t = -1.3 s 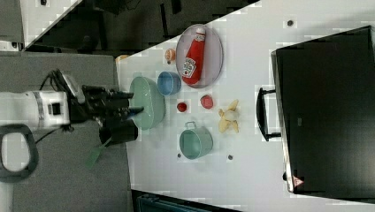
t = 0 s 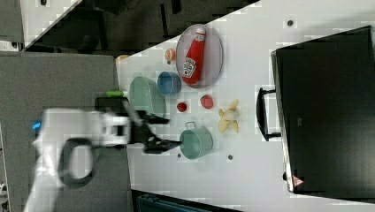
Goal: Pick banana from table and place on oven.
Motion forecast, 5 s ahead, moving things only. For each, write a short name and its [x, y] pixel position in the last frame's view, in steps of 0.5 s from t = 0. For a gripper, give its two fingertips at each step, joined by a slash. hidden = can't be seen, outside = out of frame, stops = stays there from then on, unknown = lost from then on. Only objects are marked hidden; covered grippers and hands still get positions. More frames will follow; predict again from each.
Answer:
peeled plush banana: [229, 117] [229, 117] [229, 117] [229, 117] [229, 117] [221, 117] [175, 116] [176, 117] [236, 123] [295, 128] [320, 130]
black robot gripper: [170, 121]/[182, 143] [188, 116]/[201, 137] [206, 111]/[219, 130] [216, 112]/[228, 127] [221, 117]/[229, 126] [216, 121]/[221, 126] [168, 120]/[174, 127] [167, 124]/[173, 131] [224, 134]/[231, 141] [281, 143]/[288, 150] [277, 142]/[287, 155]

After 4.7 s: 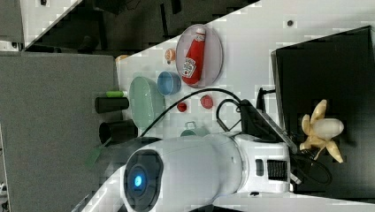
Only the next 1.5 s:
black robot gripper: [306, 148]/[313, 154] [250, 139]/[260, 155] [187, 133]/[199, 154] [125, 127]/[138, 154]

